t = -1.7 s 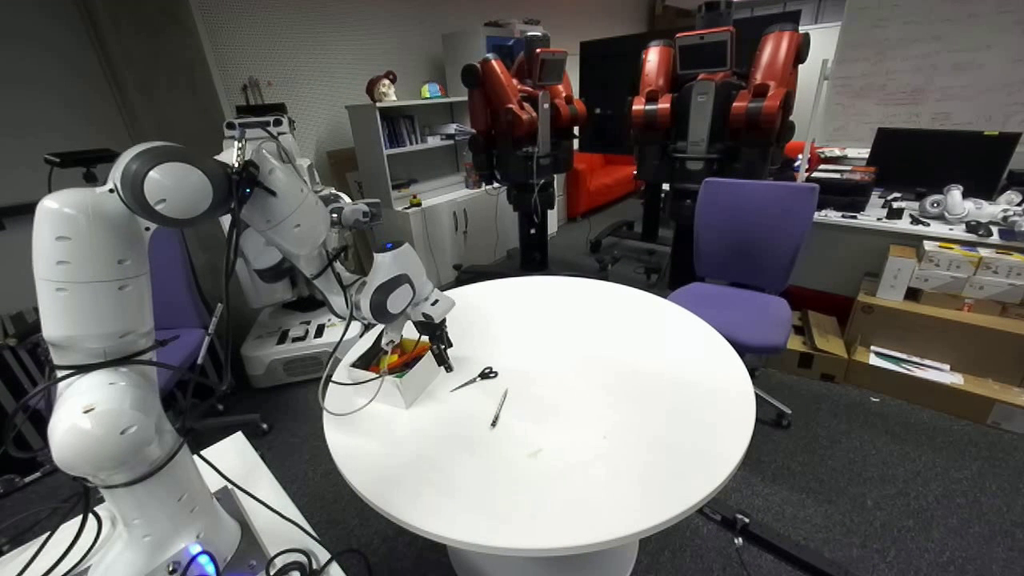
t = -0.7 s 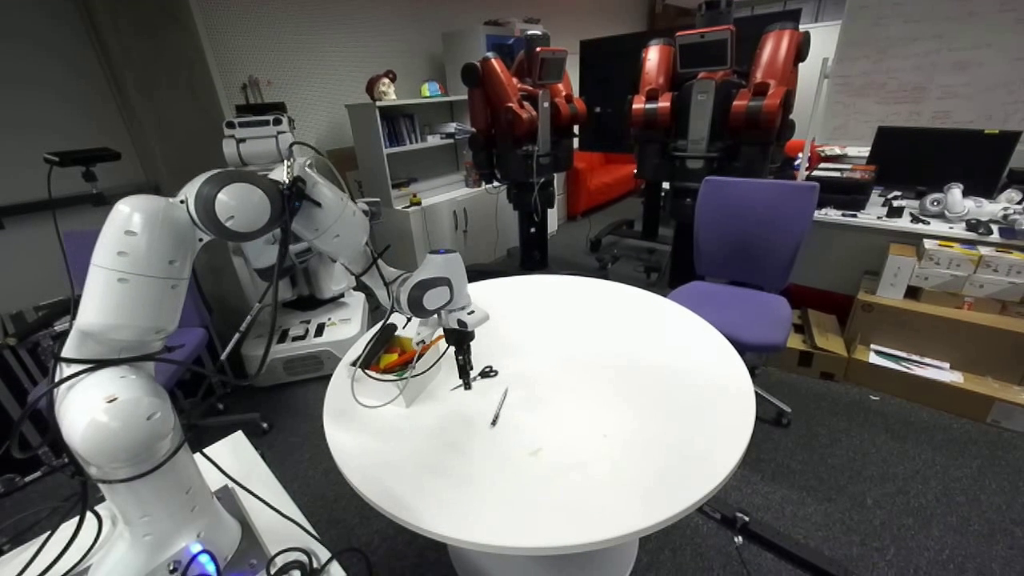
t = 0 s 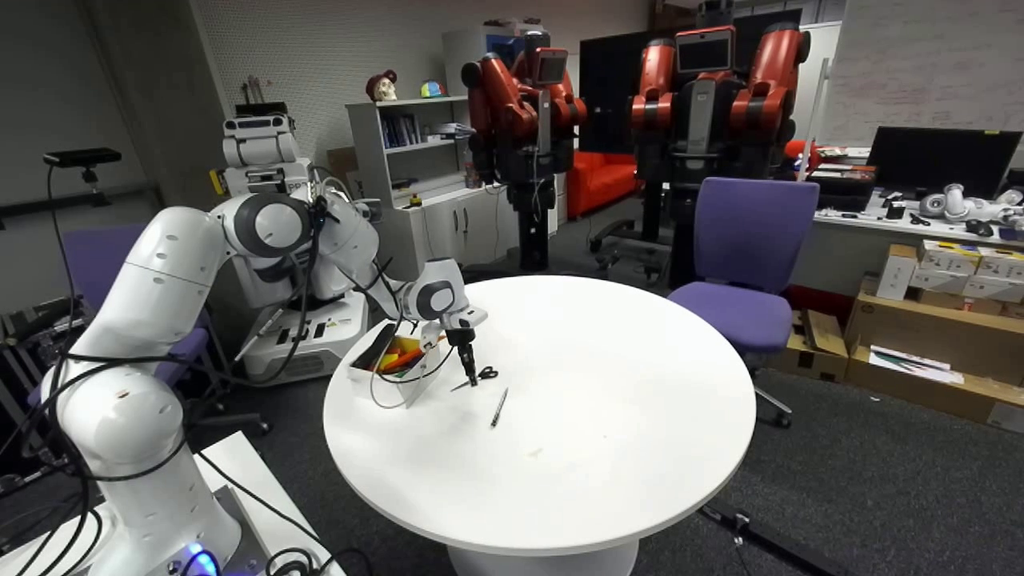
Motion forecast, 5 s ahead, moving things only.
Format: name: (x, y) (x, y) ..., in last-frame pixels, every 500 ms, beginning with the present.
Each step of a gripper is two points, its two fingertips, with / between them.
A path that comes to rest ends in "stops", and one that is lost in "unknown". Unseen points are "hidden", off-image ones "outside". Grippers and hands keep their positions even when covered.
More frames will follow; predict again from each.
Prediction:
black-handled scissors: (477, 378) (477, 378) (477, 378) (477, 378) (480, 378) (479, 369) (464, 344) (428, 325) (411, 334) (397, 345) (400, 359)
gripper: (476, 385)/(473, 371) (478, 384)/(471, 371) (479, 389)/(471, 375) (481, 388)/(476, 379) (481, 383)/(480, 380) (480, 368)/(480, 368) (464, 345)/(464, 345) (426, 324)/(426, 324) (401, 328)/(401, 328) (400, 336)/(398, 332) (408, 339)/(406, 330)

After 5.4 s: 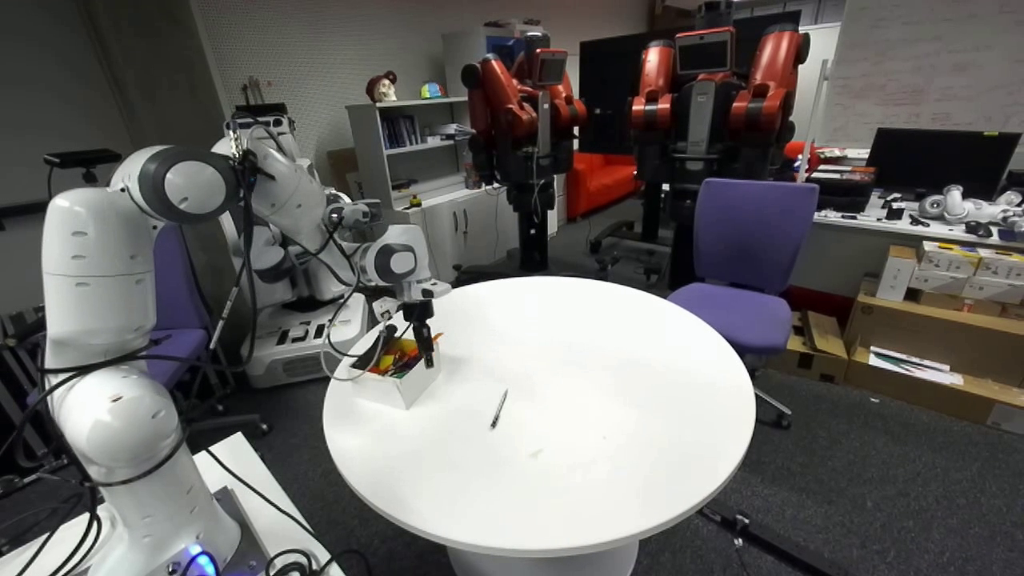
gripper: (431, 366)/(425, 356) (461, 399)/(440, 393) (500, 398)/(472, 403) (523, 397)/(492, 403) (518, 395)/(486, 398) (509, 394)/(478, 394) (509, 404)/(477, 402) (511, 412)/(481, 409) (510, 416)/(488, 413) (505, 414)/(502, 414) (503, 409)/(503, 409)

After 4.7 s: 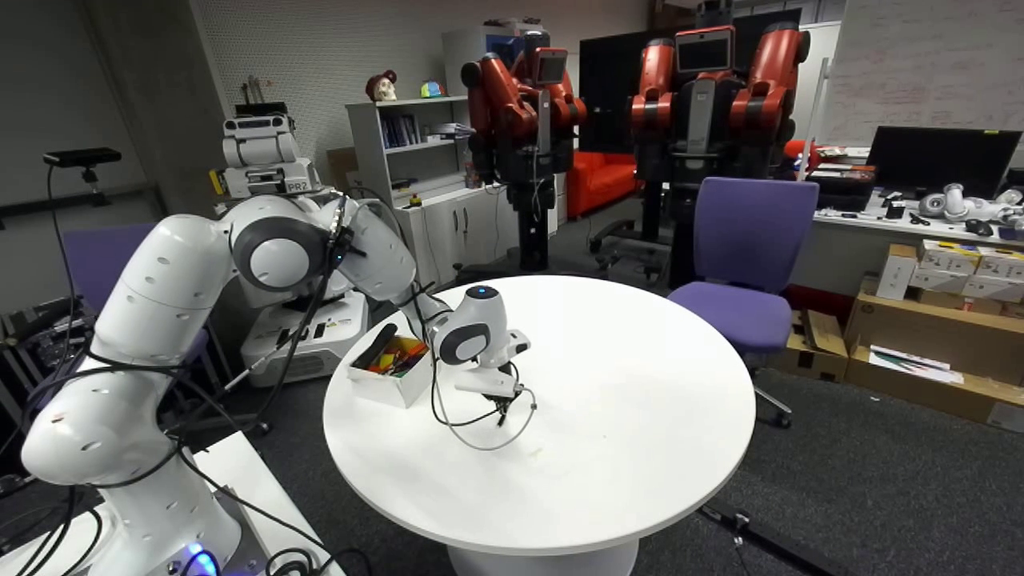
grey and black pen: (506, 408) (506, 408) (506, 408) (506, 408) (506, 408) (506, 408) (506, 408) (506, 408) (504, 408) (506, 405) (493, 370)
gripper: (504, 412)/(504, 412) (504, 403)/(502, 403) (515, 406)/(494, 405) (515, 412)/(494, 410) (514, 416)/(494, 414) (512, 418)/(493, 416) (511, 419)/(492, 417) (513, 420)/(494, 417) (505, 418)/(502, 418) (506, 416)/(503, 416) (503, 384)/(500, 383)

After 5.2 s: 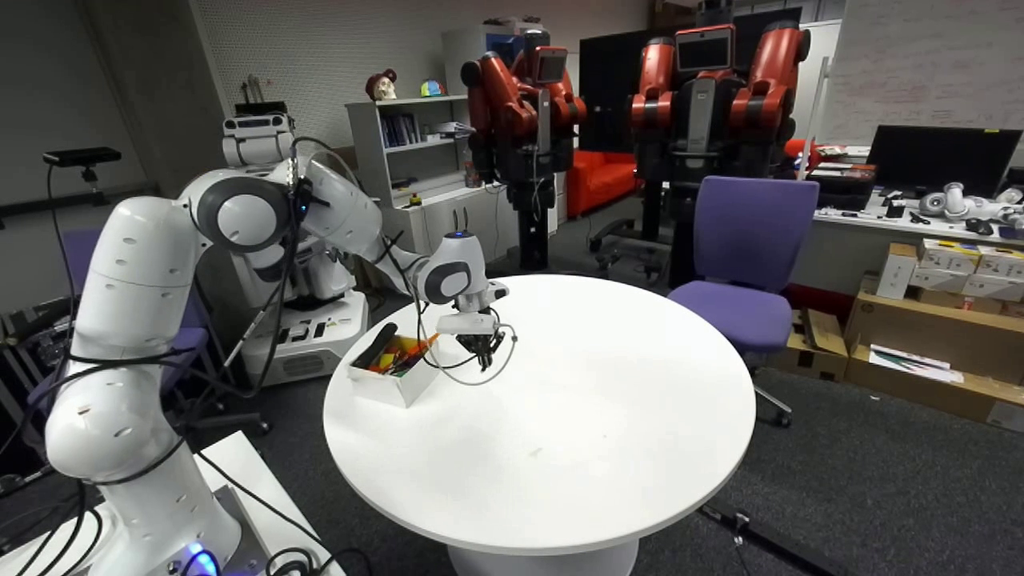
grey and black pen: (488, 355) (435, 340) (396, 344) (382, 348) (384, 356) stops
gripper: (490, 368)/(487, 368) (435, 350)/(432, 349) (389, 352)/(387, 351) (379, 355)/(378, 354) (386, 357)/(378, 354) (385, 348)/(368, 342) (370, 325)/(353, 319) (371, 306)/(354, 303) stops

